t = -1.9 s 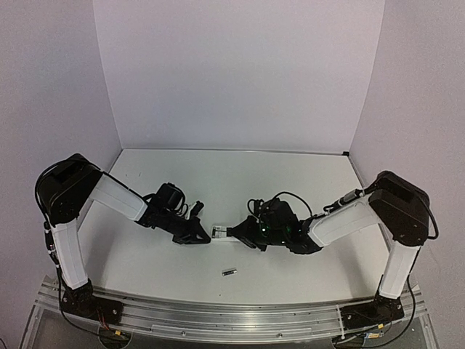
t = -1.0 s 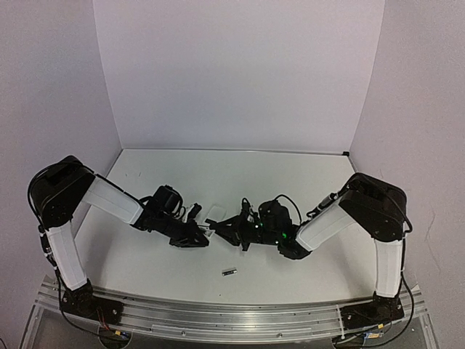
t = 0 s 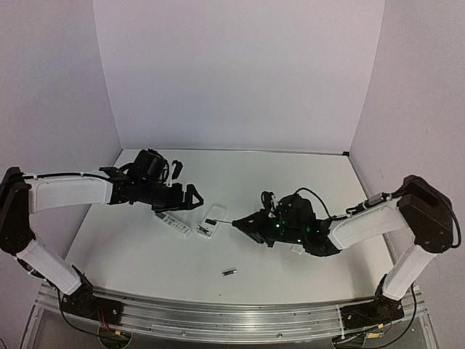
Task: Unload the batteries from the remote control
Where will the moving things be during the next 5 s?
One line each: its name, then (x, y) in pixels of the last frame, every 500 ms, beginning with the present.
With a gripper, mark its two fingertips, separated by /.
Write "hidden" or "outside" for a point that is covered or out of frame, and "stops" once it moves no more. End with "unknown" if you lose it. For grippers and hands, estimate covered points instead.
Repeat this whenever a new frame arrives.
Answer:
white remote control with red keypad: (211, 222) (211, 222) (211, 222) (211, 222) (214, 223) (222, 215) (228, 198) (227, 198) (234, 197) (240, 215) (229, 218)
black and yellow screwdriver: (238, 224) (281, 226) (283, 239) (280, 242) stops
small black battery: (204, 230) (204, 230) (204, 230) (204, 230) (208, 232) (212, 234) hidden (202, 235) (197, 236) stops
robot's left gripper: (178, 206)/(202, 203) (191, 207)/(215, 209) (197, 211)/(221, 216) (202, 215)/(222, 221) (209, 215)/(223, 220) (225, 209)/(238, 209) (233, 188)/(234, 180) (231, 195)/(231, 183) (238, 187)/(245, 178) (236, 209)/(251, 207) (221, 213)/(236, 212)
robot's right gripper: (237, 223)/(240, 225) (284, 227)/(288, 228) (282, 239)/(289, 239) (277, 245)/(290, 245) (283, 234)/(301, 237) (294, 234)/(312, 237) (299, 233)/(317, 235) (300, 232)/(319, 235) (295, 231)/(315, 233) (300, 231)/(320, 235) (298, 239)/(319, 238)

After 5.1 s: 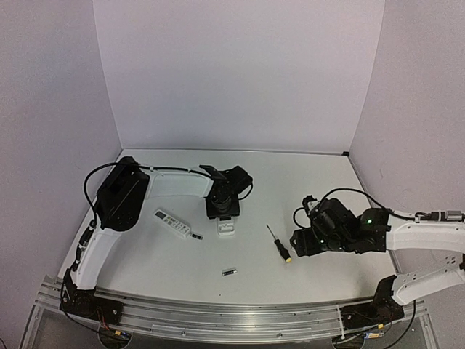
white battery cover: (298, 247) (298, 247) (298, 247) (298, 247) (297, 247) (300, 247) (312, 231) (307, 226) (280, 224) (249, 217) (243, 219)
robot's left gripper: (216, 215)/(231, 213) (201, 226)/(230, 221) (202, 232)/(230, 229) (206, 234)/(234, 231) (207, 233)/(234, 231) (211, 234)/(237, 232) (221, 236)/(246, 233) (235, 231)/(259, 227) (185, 203)/(208, 193) (186, 215)/(203, 208) (192, 219)/(205, 213)
robot's right gripper: (291, 241)/(314, 236) (301, 250)/(320, 237) (307, 264)/(318, 245) (297, 259)/(306, 242) (295, 255)/(304, 241) (302, 252)/(308, 244) (313, 226)/(322, 221) (318, 234)/(327, 230) (280, 226)/(286, 219) (250, 222)/(253, 214) (245, 225)/(247, 218)

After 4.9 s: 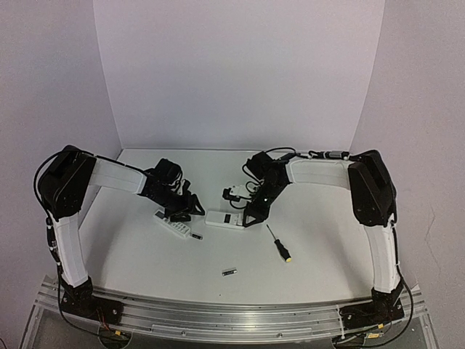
robot's left gripper: (190, 219)/(204, 213) (198, 220)/(208, 215) (199, 220)/(209, 215) (201, 221)/(209, 218) stops

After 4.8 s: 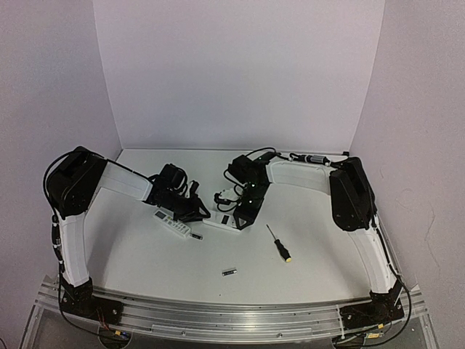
robot's right gripper: (240, 227)/(244, 220) (240, 228)/(244, 220) (238, 230)/(244, 220) (236, 231)/(244, 219) (244, 215)/(264, 212) (245, 223)/(259, 229) (242, 224)/(252, 230) (241, 224)/(249, 228) (239, 223)/(248, 229) stops

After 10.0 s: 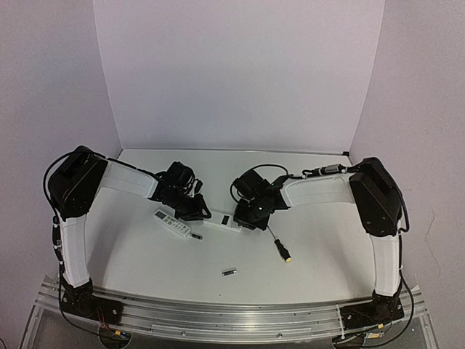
white remote control with red keypad: (223, 221) (223, 221) (223, 221) (223, 221) (223, 221) (222, 215) (217, 189) (204, 169) (199, 171) (194, 174) (177, 183)
robot's left gripper: (203, 219)/(209, 218) (204, 218)/(210, 217) (203, 218)/(210, 217) (189, 198)/(214, 194) (143, 212)/(170, 205) (141, 208)/(165, 200) (168, 178)/(183, 172) (186, 174)/(194, 164) (194, 170)/(196, 160) (197, 168)/(199, 159) (163, 184)/(177, 177)
robot's right gripper: (240, 225)/(242, 225) (241, 226)/(242, 227) (235, 226)/(247, 229) (232, 225)/(248, 209) (233, 237)/(239, 216) (232, 230)/(237, 222) (218, 195)/(226, 198) (206, 179)/(209, 186) (203, 183)/(205, 190) (203, 184)/(207, 192) (267, 203)/(291, 206)

